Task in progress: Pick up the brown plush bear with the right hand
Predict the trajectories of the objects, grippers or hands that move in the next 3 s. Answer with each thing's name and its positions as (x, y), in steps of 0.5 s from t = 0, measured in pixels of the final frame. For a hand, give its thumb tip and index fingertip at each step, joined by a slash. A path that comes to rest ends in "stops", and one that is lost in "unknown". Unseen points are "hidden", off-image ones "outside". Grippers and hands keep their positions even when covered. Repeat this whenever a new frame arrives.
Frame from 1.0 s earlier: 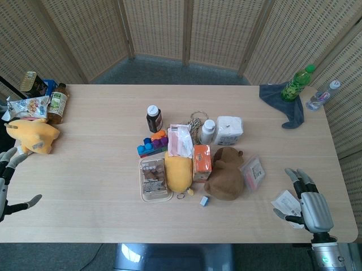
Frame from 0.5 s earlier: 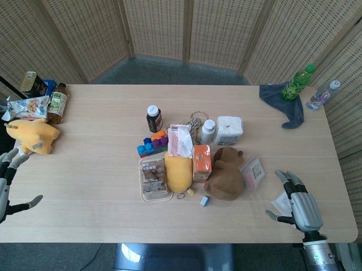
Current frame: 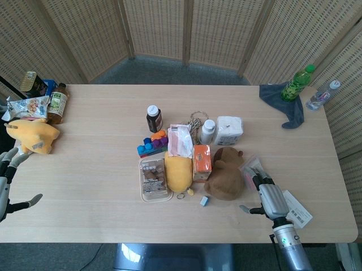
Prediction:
brown plush bear: (225, 174) (225, 174) (224, 173) (226, 173) (230, 174) (239, 164) (227, 149)
clear bag with pink contents: (252, 173) (252, 173) (253, 172) (252, 176) (251, 184) (249, 187) (249, 187)
right robot hand: (240, 206)/(245, 167) (230, 204)/(235, 167) (223, 202)/(229, 166) (224, 199)/(231, 167) (231, 196)/(237, 171) (242, 191)/(248, 164) (231, 183)/(237, 152)

